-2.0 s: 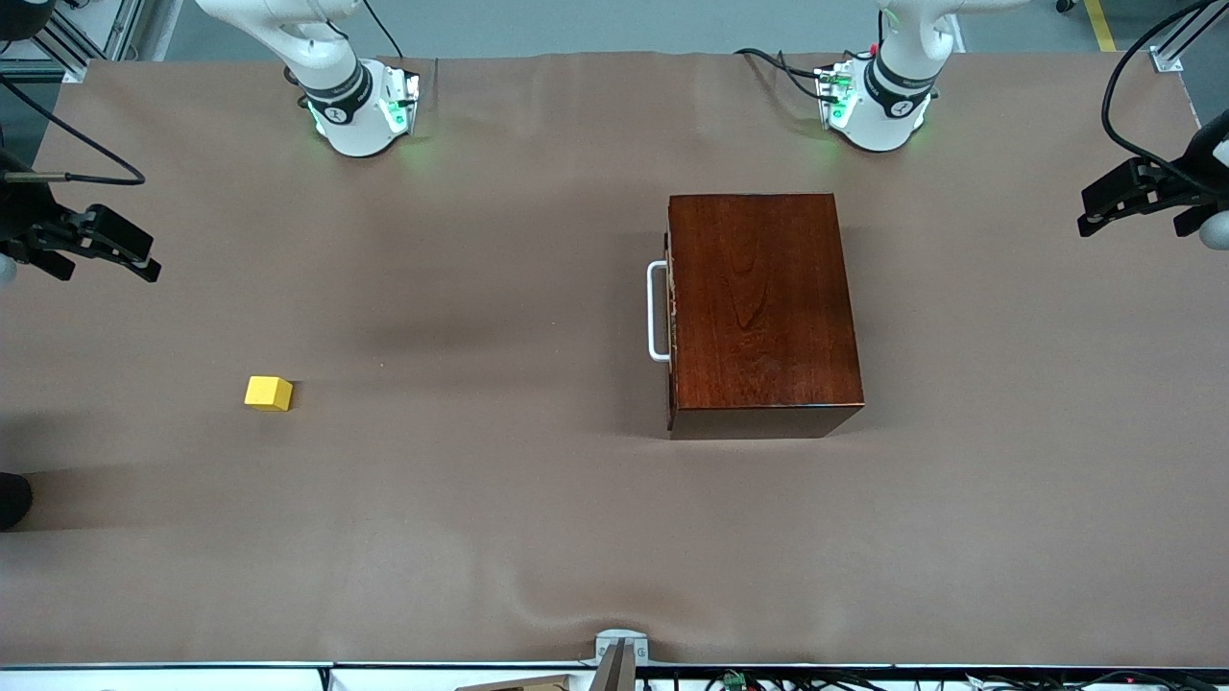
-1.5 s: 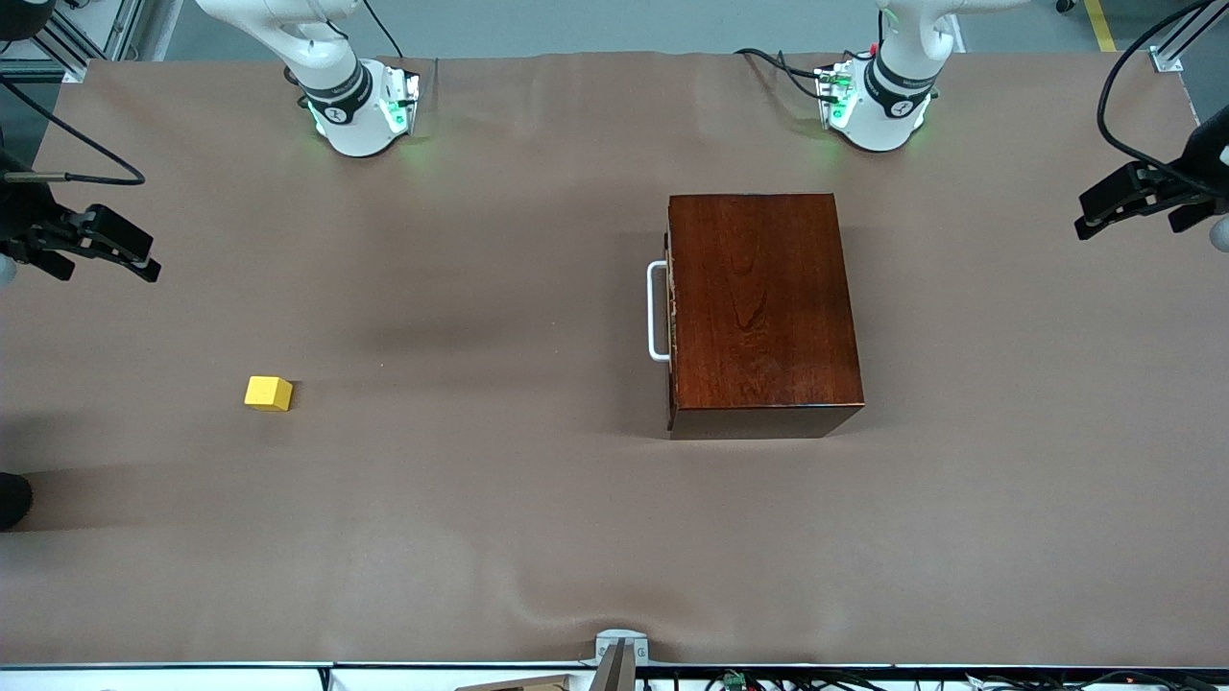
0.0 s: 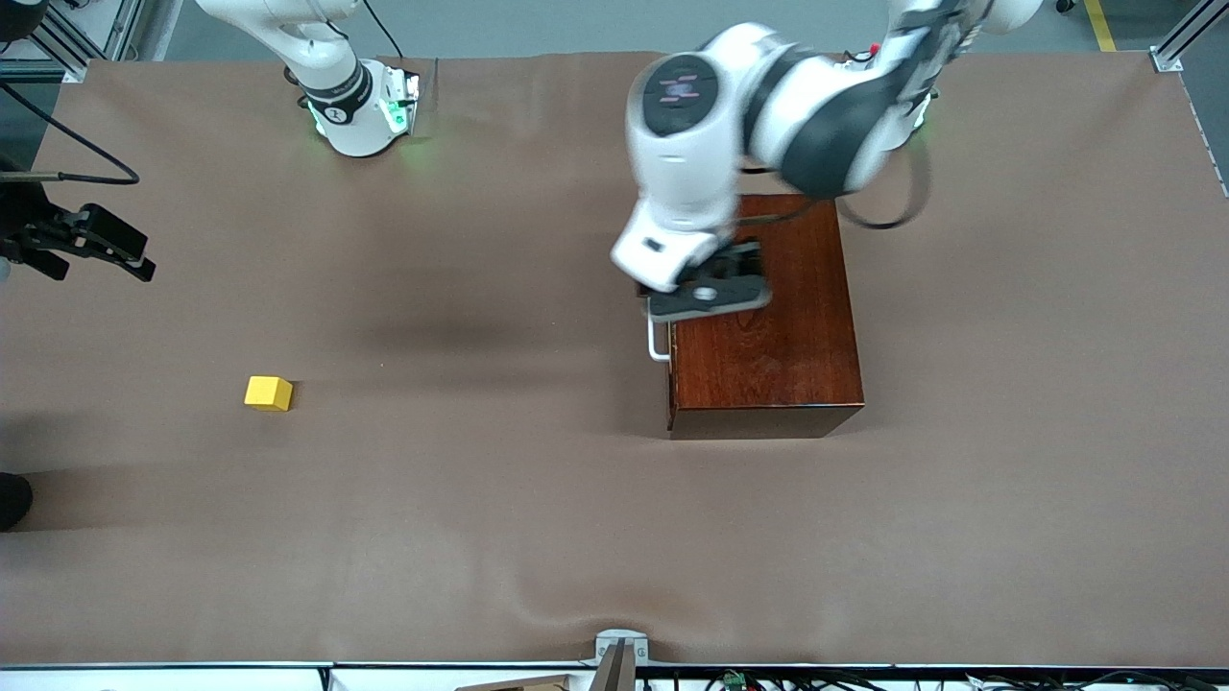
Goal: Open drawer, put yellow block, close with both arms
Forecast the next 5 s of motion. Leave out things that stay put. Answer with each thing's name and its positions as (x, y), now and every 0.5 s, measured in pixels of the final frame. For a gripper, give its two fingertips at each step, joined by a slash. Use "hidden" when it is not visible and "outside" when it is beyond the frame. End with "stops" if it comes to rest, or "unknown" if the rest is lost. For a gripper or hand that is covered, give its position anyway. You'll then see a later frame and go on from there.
wooden drawer with white handle: (745, 315) (745, 315) (745, 315) (745, 315) (741, 315) (736, 315) (725, 315) (700, 315) (681, 315) stops
robot's left gripper: (672, 301)/(739, 290) (596, 303)/(657, 295) (574, 317)/(631, 312) (595, 316)/(647, 310) (609, 312)/(659, 302) (603, 311)/(652, 302) (582, 314)/(633, 305) (551, 314)/(603, 307) (528, 312)/(582, 307) (527, 312)/(581, 307) (535, 304)/(589, 297)

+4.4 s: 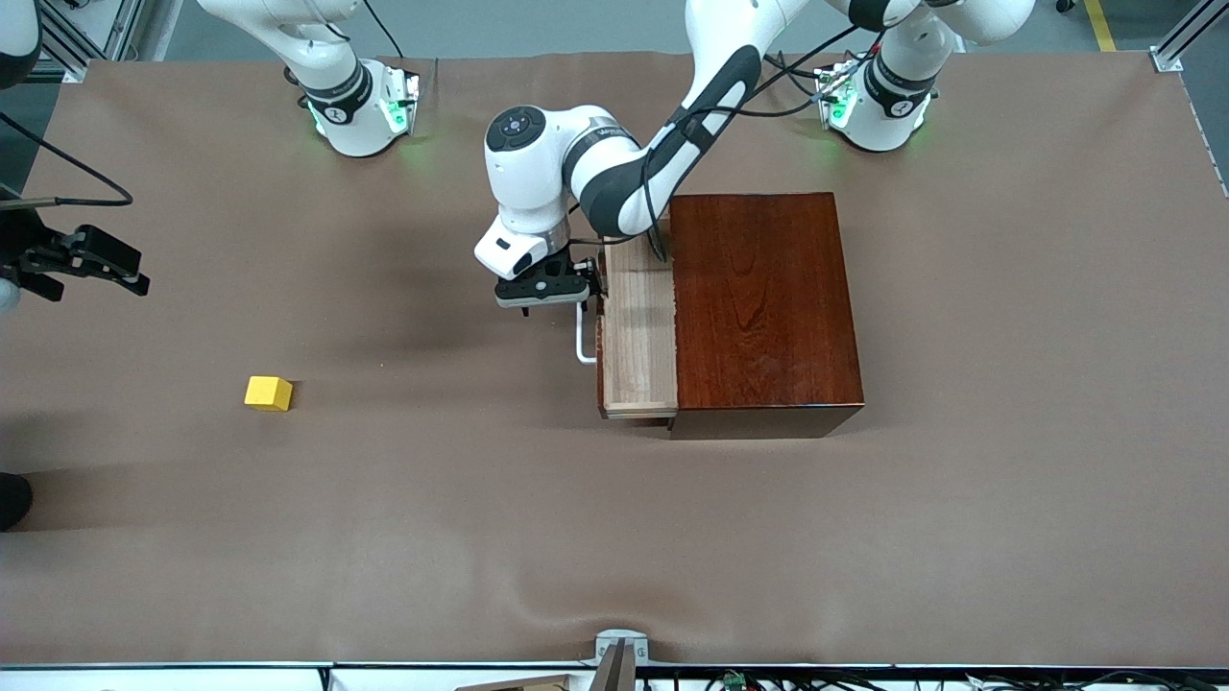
yellow block: (269, 393) (269, 393) (269, 393) (269, 393) (269, 393) (269, 393) (269, 393) (269, 393) (267, 395) (215, 379) (211, 342)
robot's left gripper: (527, 312)/(580, 307) (535, 306)/(589, 300) (535, 288)/(596, 280) (640, 321)/(710, 303) (773, 344)/(847, 321) (915, 344)/(993, 324) (1044, 311)/(1125, 300) (1078, 290)/(1159, 281) (1061, 257)/(1147, 260) (1052, 255)/(1137, 259) (1048, 256)/(1132, 260)
robot's right gripper: (63, 293)/(143, 288) (63, 293)/(143, 288) (53, 326)/(134, 321) (48, 362)/(123, 358) (104, 414)/(169, 408) (176, 425)/(232, 419) (205, 407)/(257, 402) (227, 398)/(277, 393) (243, 397)/(280, 393) (218, 394)/(249, 391) (143, 332)/(183, 327)

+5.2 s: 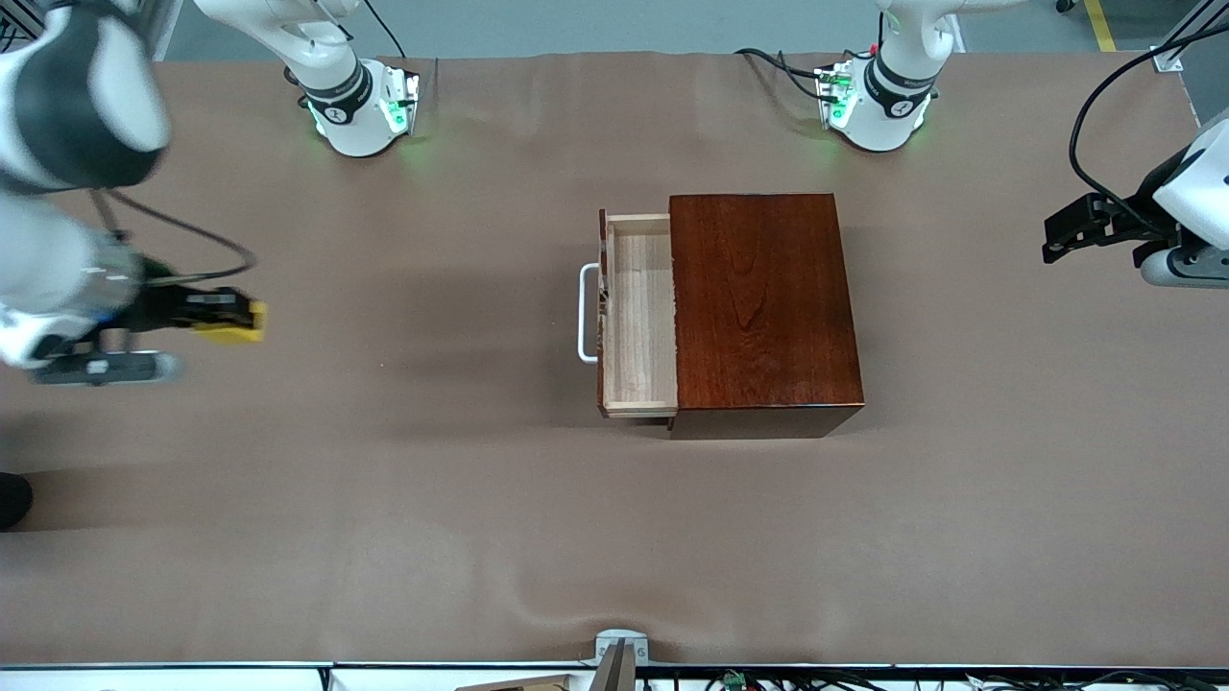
yellow block: (232, 322) (426, 284) (620, 245) (656, 262) (658, 280) (647, 299) (640, 315) (636, 330) stops
robot's left gripper: (1048, 256)/(1132, 260) (1051, 257)/(1135, 260) (1051, 257)/(1135, 260) (1051, 257)/(1135, 260) (1051, 257)/(1135, 260) (1051, 257)/(1135, 260) (1051, 257)/(1135, 260) (1045, 257)/(1129, 259) (929, 263)/(1006, 254) (769, 283)/(838, 263) (665, 309)/(722, 279)
robot's right gripper: (208, 324)/(248, 322) (437, 284)/(477, 288) (604, 254)/(641, 258) (625, 274)/(660, 277) (628, 293)/(662, 295) (619, 305)/(652, 308) (611, 306)/(654, 310) (598, 301)/(656, 306) (520, 315)/(580, 323) (480, 355)/(520, 360) (321, 394)/(386, 401)

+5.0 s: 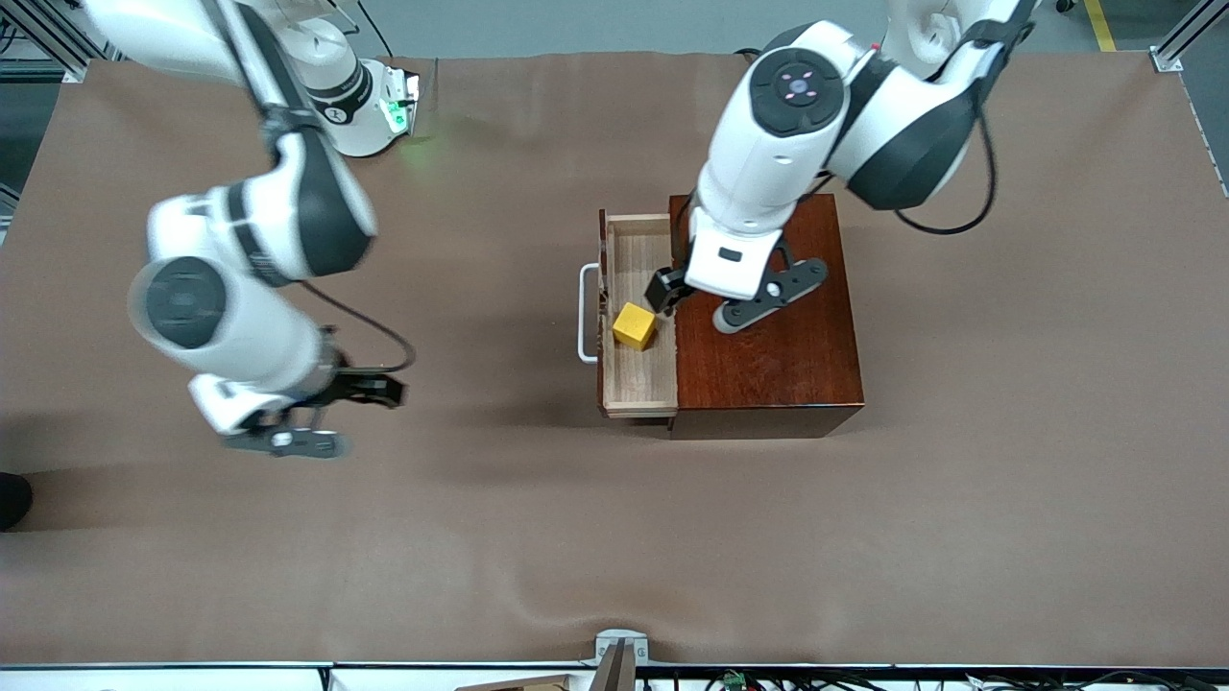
yellow block: (634, 326) (634, 326) (634, 326) (634, 326) (637, 326) (643, 326) (661, 326) hidden hidden hidden hidden
wooden drawer with white handle: (678, 315) (678, 315) (678, 315) (678, 315) (681, 315) (687, 315) (709, 315) (739, 315) stops
robot's left gripper: (665, 309)/(722, 279) (604, 295)/(644, 252) (574, 304)/(592, 254) (586, 325)/(585, 274) (589, 329)/(591, 280) (600, 326)/(602, 278) (621, 329)/(621, 279) (656, 328)/(653, 278) (668, 327)/(665, 276) (656, 311)/(655, 260) (661, 302)/(663, 248)
robot's right gripper: (322, 394)/(387, 401) (167, 371)/(240, 371) (75, 299)/(156, 301) (56, 255)/(139, 259) (52, 252)/(134, 256) (53, 254)/(136, 258) (53, 255)/(136, 258) (46, 254)/(130, 258) stops

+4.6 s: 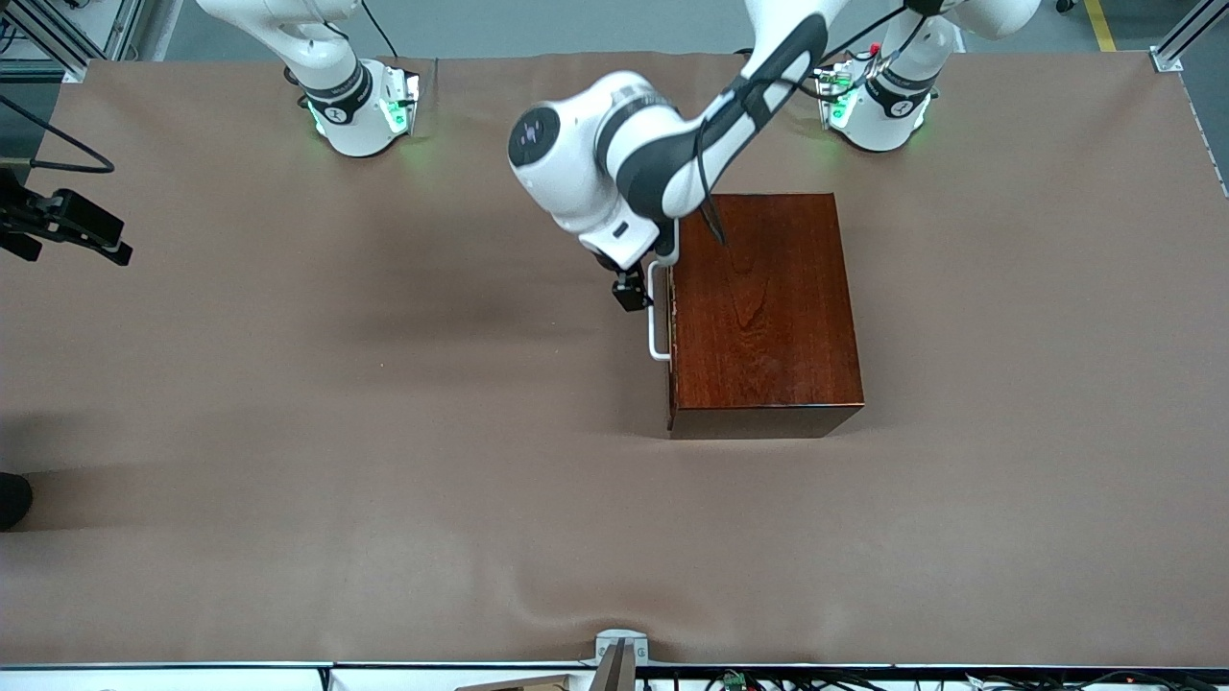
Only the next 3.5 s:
robot's left gripper: (646, 302)/(646, 252) (689, 319)/(691, 262) (845, 382)/(841, 315) (1002, 388)/(997, 314) (1063, 346)/(1079, 277) (1071, 298)/(1116, 247) (1051, 242)/(1121, 218) (1038, 223)/(1125, 225)

